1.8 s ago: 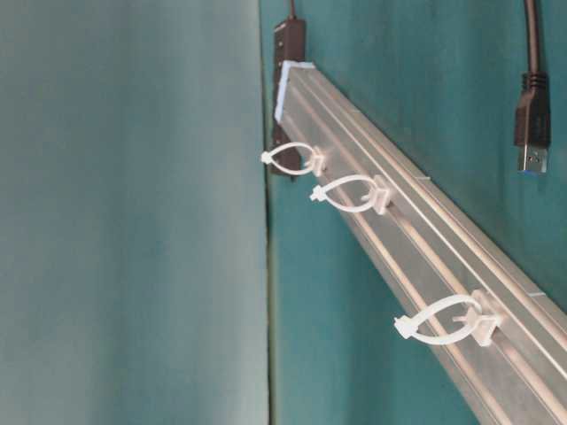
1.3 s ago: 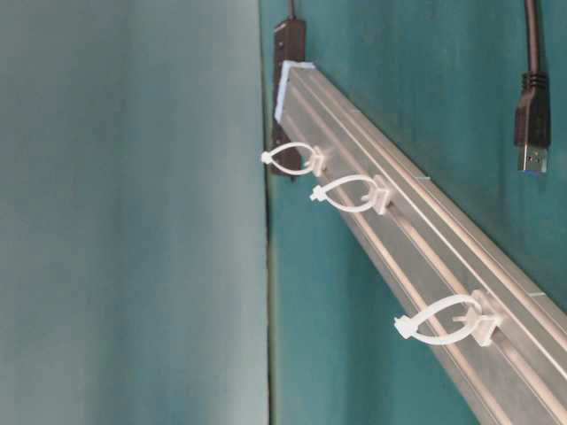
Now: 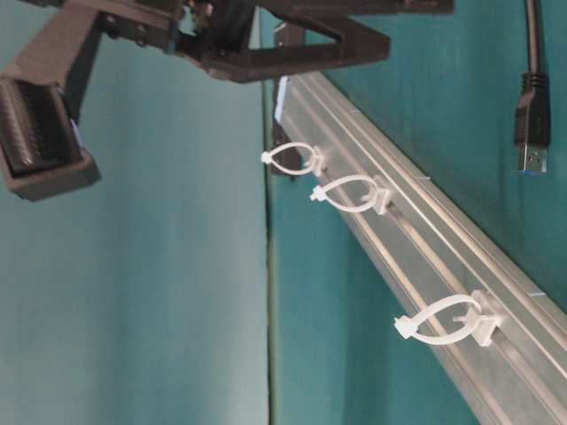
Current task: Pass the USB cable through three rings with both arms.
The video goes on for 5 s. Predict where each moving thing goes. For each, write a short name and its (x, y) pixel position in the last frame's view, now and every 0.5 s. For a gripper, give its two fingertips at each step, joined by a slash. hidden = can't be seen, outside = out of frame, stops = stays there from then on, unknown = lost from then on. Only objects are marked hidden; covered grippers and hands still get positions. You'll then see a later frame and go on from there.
black USB cable: (532, 99) (532, 99) (532, 99) (532, 100) (531, 101) (531, 101) (531, 101) (536, 96) (541, 91) (442, 82) (342, 73)
right gripper: (453, 4)/(388, 48) (504, 19)/(436, 59) (556, 34)/(485, 70) (565, 41)/(503, 72) (565, 46)/(513, 73) (565, 47)/(518, 73) (565, 46)/(518, 73) (564, 24)/(533, 44) (560, 14)/(542, 23) (459, 7)/(445, 12) (357, 0)/(346, 0)

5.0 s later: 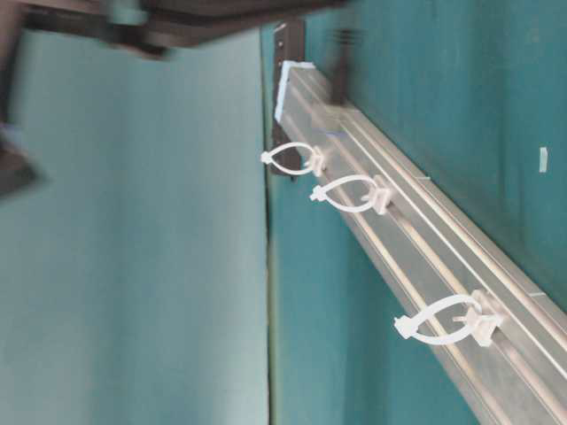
black USB cable: (341, 73) (148, 72) (120, 87) (159, 94) (222, 100) (261, 104) (264, 104) (267, 105) (273, 117) (281, 136) (291, 148)
right gripper: (356, 0)/(346, 0) (158, 15)/(152, 24) (127, 50)/(123, 60) (161, 70)/(157, 80) (220, 78)/(216, 86) (256, 83)/(253, 91) (259, 84)/(256, 92) (262, 85)/(260, 93) (269, 96)/(267, 105) (279, 114)/(276, 124) (289, 125)/(286, 135)

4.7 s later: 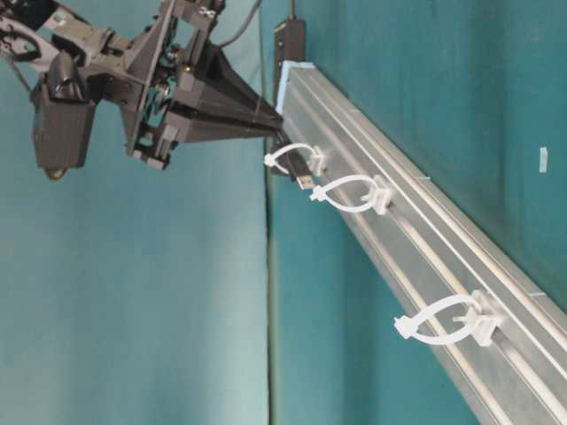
black USB cable: (284, 143) (295, 151) (295, 154) (295, 156) (294, 160) (293, 163) (294, 162) (295, 161) (297, 160) (299, 157) (297, 163)
right gripper: (283, 121)/(279, 131) (293, 127)/(290, 137) (293, 129)/(290, 139) (293, 132)/(289, 141) (292, 136)/(288, 146) (291, 140)/(286, 150) (292, 136)/(288, 146) (294, 134)/(290, 145) (296, 132)/(285, 146) (287, 121)/(259, 150) (296, 156)/(247, 173)
left gripper: outside outside outside (215, 210)/(220, 235) (256, 182)/(266, 200) (298, 155)/(311, 166) (302, 161)/(310, 168) (304, 161)/(311, 167) (307, 159)/(315, 165) (317, 165)/(325, 172) (312, 173)/(319, 180)

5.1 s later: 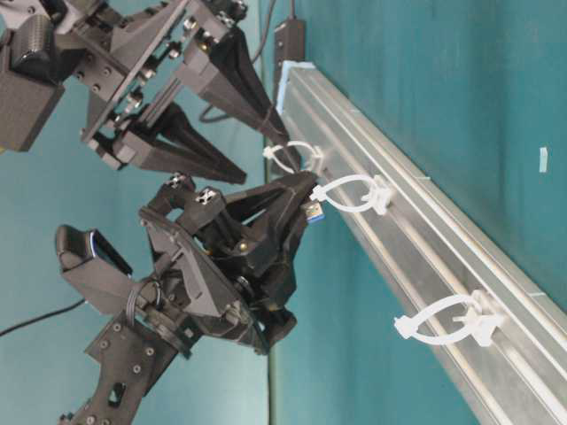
black USB cable: (297, 165) (298, 165) (302, 169) (306, 175) (316, 181) (322, 172) (323, 162) (336, 162) (342, 179) (341, 193) (339, 195)
right gripper: (299, 166)/(245, 179) (321, 147)/(283, 177) (313, 160)/(301, 175) (311, 168)/(305, 178) (319, 168)/(314, 177) (324, 158)/(319, 167) (325, 145)/(320, 156) (336, 145)/(330, 157) (344, 164)/(338, 175) (345, 174)/(337, 188) (342, 178)/(333, 191)
left gripper: (310, 174)/(316, 182) (315, 171)/(321, 179) (316, 173)/(322, 181) (310, 181)/(320, 196) (284, 226)/(305, 269) (240, 323)/(253, 345) (203, 363)/(218, 375) (182, 394)/(202, 401) (172, 404)/(194, 405) (165, 393)/(190, 396) (214, 304)/(231, 319)

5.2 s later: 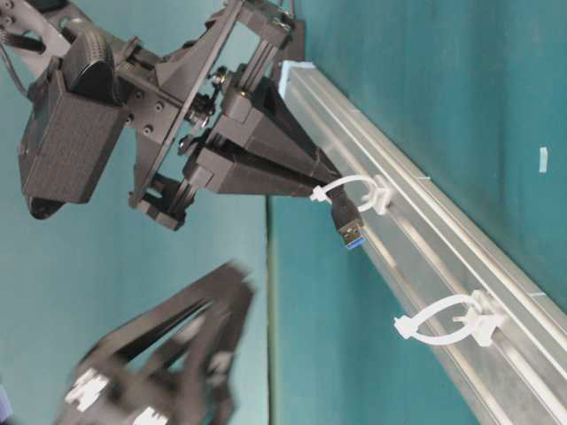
black USB cable: (338, 196) (338, 200) (339, 201) (340, 199) (341, 199) (339, 197) (340, 208) (341, 225) (342, 235) (342, 242) (349, 243)
right gripper: (341, 179)/(331, 193) (340, 183)/(330, 197) (342, 185)/(332, 198) (343, 183)/(332, 197) (343, 181)/(331, 197) (338, 169)/(313, 201) (327, 170)/(282, 212) (330, 190)/(282, 228) (347, 211)/(315, 235) (364, 228)/(349, 239) (370, 228)/(357, 238)
left gripper: (235, 267)/(249, 287) (323, 213)/(335, 245) (361, 210)/(369, 240) (361, 206)/(369, 222) (364, 207)/(371, 221) (366, 210)/(373, 224) (369, 238)/(378, 251) (371, 263)/(381, 276) (368, 269)/(378, 282) (365, 272)/(375, 284) (366, 279)/(376, 297)

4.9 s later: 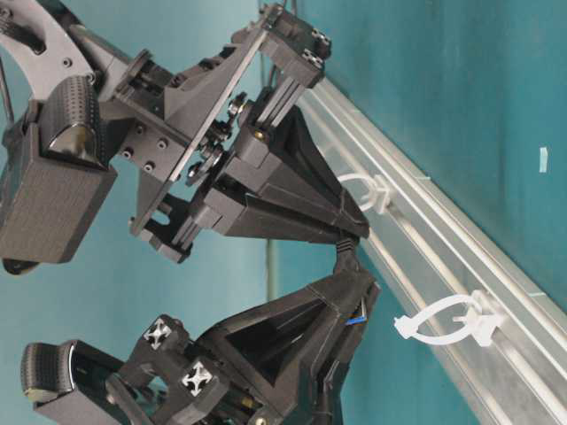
black USB cable: (346, 246) (363, 232) (392, 244) (416, 273) (421, 293) (426, 313) (431, 332) (431, 331) (431, 329) (430, 326) (426, 317)
right gripper: (368, 232)/(354, 242) (380, 213)/(368, 224) (402, 222)/(390, 236) (426, 253)/(413, 265) (432, 268)/(417, 282) (437, 284)/(422, 300) (442, 299)/(426, 317) (443, 299)/(426, 317) (444, 299)/(427, 316) (443, 290)/(425, 316) (437, 255)/(415, 314)
left gripper: (368, 274)/(377, 287) (358, 297)/(373, 336) outside outside outside outside (368, 415)/(405, 417) (409, 396)/(432, 410) (450, 378)/(458, 404) (481, 363)/(477, 398) (478, 359)/(474, 395)

